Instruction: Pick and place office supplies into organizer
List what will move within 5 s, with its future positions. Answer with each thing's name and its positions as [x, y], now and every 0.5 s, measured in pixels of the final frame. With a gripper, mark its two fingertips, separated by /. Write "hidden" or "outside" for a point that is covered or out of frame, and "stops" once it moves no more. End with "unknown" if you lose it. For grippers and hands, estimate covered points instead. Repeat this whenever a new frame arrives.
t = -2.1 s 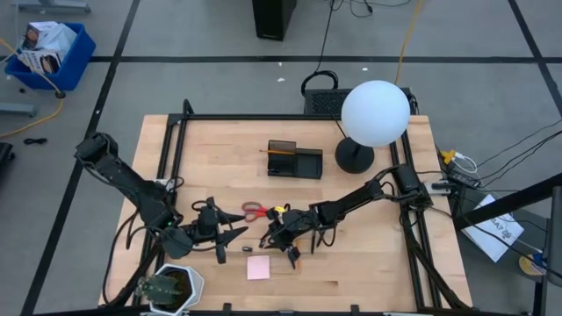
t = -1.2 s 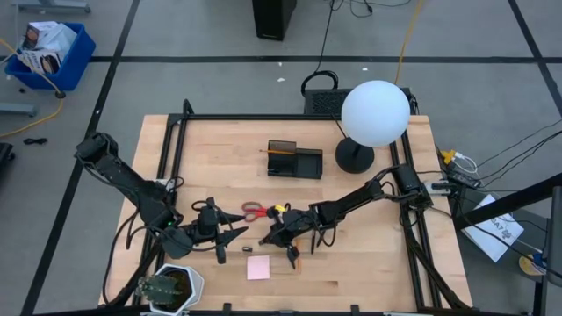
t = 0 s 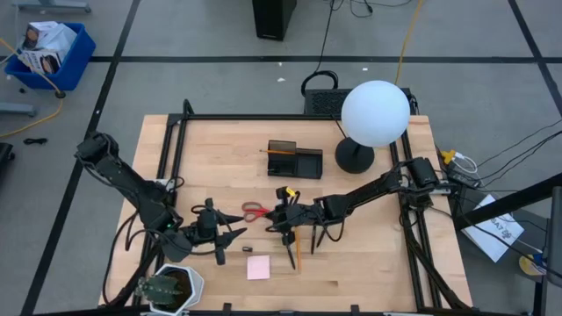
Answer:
robot's left gripper: [244, 219]/[247, 229] [245, 219]/[248, 229] [245, 219]/[248, 229] [245, 219]/[247, 229] [245, 219]/[247, 229] [245, 219]/[248, 229] [246, 221]/[249, 231] [248, 223]/[250, 233] [247, 236]/[247, 252] stops
robot's right gripper: [264, 214]/[264, 214] [266, 192]/[266, 192] [268, 175]/[268, 174] [274, 163]/[274, 163] [277, 165]/[277, 164] [278, 163]/[279, 161] [277, 170]/[278, 166] [280, 195]/[281, 189] [300, 215]/[300, 208] stops

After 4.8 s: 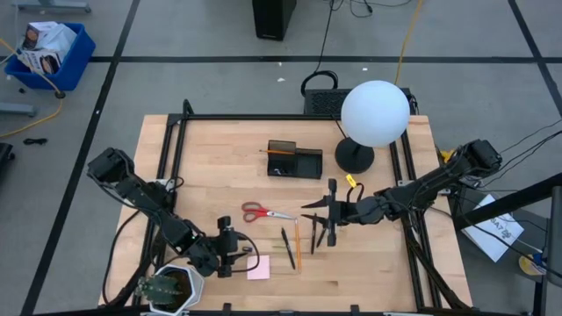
black binder clip: [248, 249] [248, 249] [248, 249] [248, 249] [248, 249] [250, 246] [258, 237] [266, 220] [265, 224] [258, 226] [258, 226]
robot's left gripper: [247, 239]/[247, 252] [245, 236]/[246, 249] [246, 236]/[247, 248] [249, 238]/[250, 251] [251, 245]/[251, 250] [252, 244]/[252, 245] [260, 235]/[260, 236] [269, 216]/[269, 217] [271, 222]/[271, 223] [258, 224]/[261, 235] [255, 228]/[257, 241]

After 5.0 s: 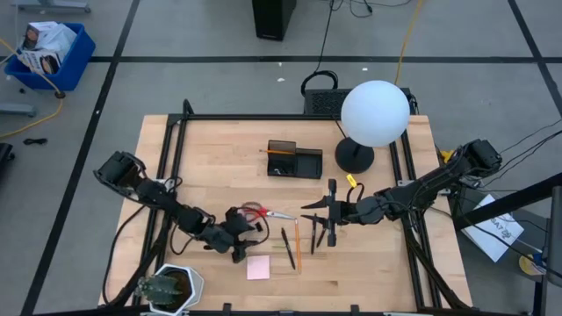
black binder clip: [258, 226] [258, 226] [258, 226] [258, 226] [259, 226] [261, 226] [265, 225] [274, 217] [279, 198] [281, 173] [277, 162]
robot's left gripper: [255, 228]/[257, 241] [254, 222]/[257, 232] [260, 225]/[263, 236] [259, 227]/[260, 237] [259, 227]/[261, 236] [264, 227]/[266, 237] [269, 225]/[270, 233] [275, 215]/[277, 222] [280, 186]/[283, 192] [282, 166]/[285, 171] [278, 155]/[282, 160]

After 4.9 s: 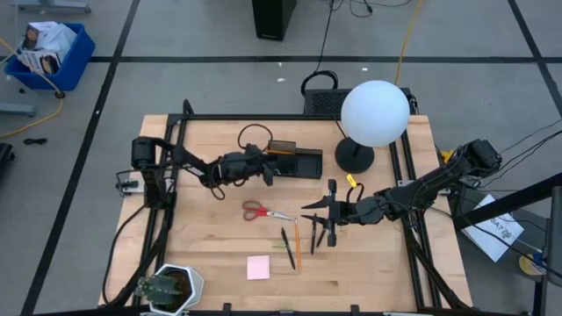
robot's left gripper: [279, 156]/[282, 161] [277, 153]/[282, 158] [283, 166]/[286, 171] [286, 191]/[287, 199] [286, 191]/[287, 199] [261, 188]/[264, 198] [248, 184]/[251, 195] stops
robot's right gripper: [301, 214]/[302, 208] [301, 214]/[302, 208] [302, 217]/[302, 210] [295, 222]/[294, 215] [293, 233]/[292, 227] [286, 245]/[285, 239] [276, 252]/[275, 246] [277, 249]/[276, 243] [279, 252]/[278, 246] [282, 248]/[281, 243] [278, 249]/[277, 245]

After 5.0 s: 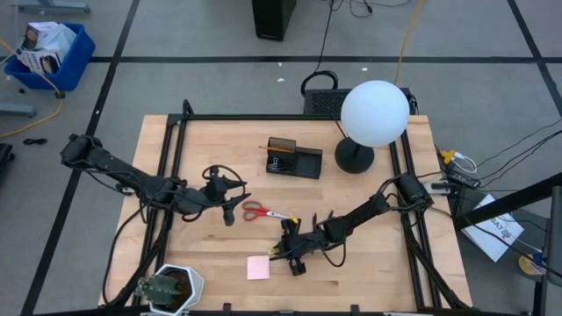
green paper clip: [273, 251] [274, 247] [273, 236] [273, 210] [275, 179] [282, 164] [283, 161] [282, 162] hidden hidden [288, 166]
robot's right gripper: [277, 249]/[276, 245] [274, 248]/[274, 245] [271, 240]/[271, 237] [272, 211]/[272, 207] [275, 180]/[276, 176] [286, 166]/[287, 163] [286, 162]/[287, 160] [285, 161]/[286, 159] [285, 162]/[285, 162] [279, 176]/[279, 175] [273, 203]/[274, 202]

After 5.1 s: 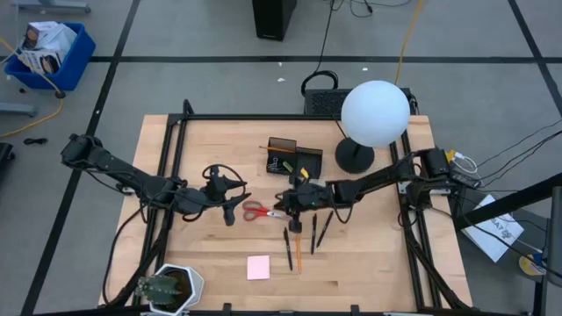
black pen: [325, 228] [325, 228] [325, 228] [325, 228] [325, 228] [325, 228] [329, 227] [349, 219] [362, 212] [367, 210] [369, 209]
robot's right gripper: [273, 208]/[273, 206] [269, 225]/[269, 213] [288, 236]/[290, 226] [292, 235]/[294, 226] [294, 225]/[298, 217] [292, 227]/[297, 219] [298, 228]/[300, 223] [301, 233]/[301, 232] [298, 232]/[298, 231] [292, 228]/[292, 228] [292, 241]/[292, 240]

